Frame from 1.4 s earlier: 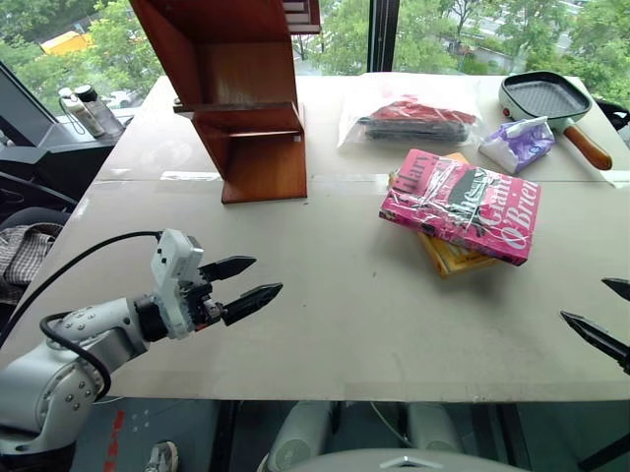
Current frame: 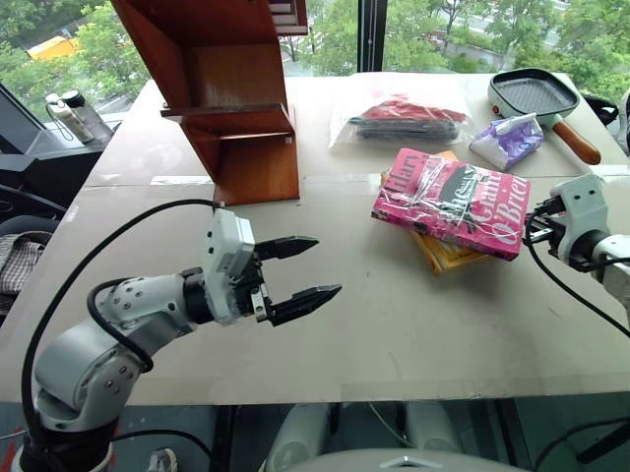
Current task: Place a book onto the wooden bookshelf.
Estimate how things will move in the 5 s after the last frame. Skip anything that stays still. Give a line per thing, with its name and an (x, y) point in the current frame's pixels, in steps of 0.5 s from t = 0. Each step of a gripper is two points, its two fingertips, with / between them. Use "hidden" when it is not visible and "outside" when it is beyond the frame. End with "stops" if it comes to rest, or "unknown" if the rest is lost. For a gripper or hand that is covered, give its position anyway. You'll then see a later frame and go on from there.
pink hardcover book: (451, 203) (423, 200) (412, 201) (415, 197) (403, 195) (353, 186) (379, 160) (422, 48) (275, 44) (227, 61) (226, 74)
left gripper: (319, 241)/(342, 286) (333, 248)/(351, 260) (365, 246)/(375, 220) (392, 226)/(398, 202) (380, 211)/(381, 198) (328, 201)/(329, 190) (346, 177)/(352, 168) (391, 63)/(392, 38) (268, 62)/(270, 28) (237, 77)/(243, 39) (251, 112)/(264, 65)
right gripper: (494, 227)/(502, 204) (497, 258)/(518, 224) (508, 298)/(544, 252) (498, 314)/(539, 266) (494, 313)/(540, 264) (479, 294)/(523, 247) (467, 274)/(507, 227) (480, 233)/(526, 180) (512, 182)/(560, 123) (517, 174)/(559, 116) (521, 179)/(559, 124)

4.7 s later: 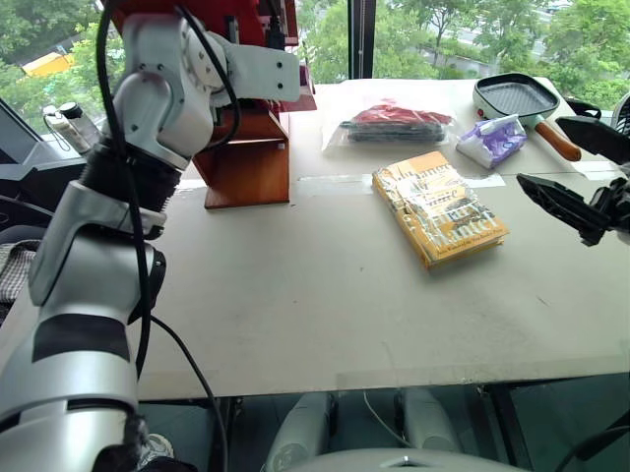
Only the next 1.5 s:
pink hardcover book: (222, 67) (229, 77) (236, 84) (241, 90)
left gripper: (238, 82)/(246, 42) (260, 131)/(275, 96) (283, 180)/(301, 175) (302, 222)/(322, 241)
right gripper: (517, 175)/(555, 119) (527, 183)/(565, 128) (540, 192)/(577, 139) (553, 205)/(592, 151)

